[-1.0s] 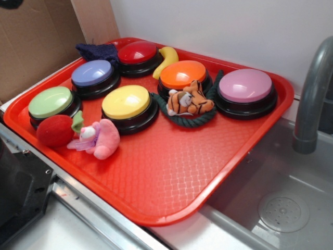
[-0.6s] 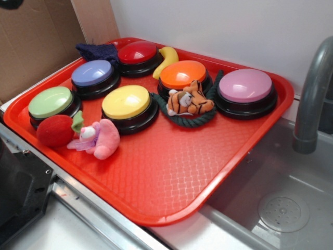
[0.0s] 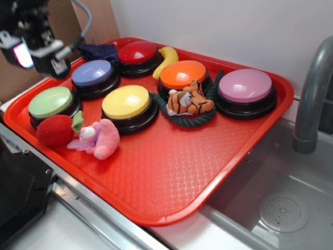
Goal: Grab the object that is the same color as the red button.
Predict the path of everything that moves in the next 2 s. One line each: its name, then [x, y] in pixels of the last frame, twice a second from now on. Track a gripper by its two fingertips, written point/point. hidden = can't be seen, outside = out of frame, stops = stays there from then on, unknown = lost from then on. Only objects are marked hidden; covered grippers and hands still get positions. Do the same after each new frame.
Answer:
robot's right gripper: [34, 67]/[63, 74] [44, 106]/[75, 113] [35, 121]/[68, 128] [40, 132]/[73, 139] [44, 136]/[72, 141]

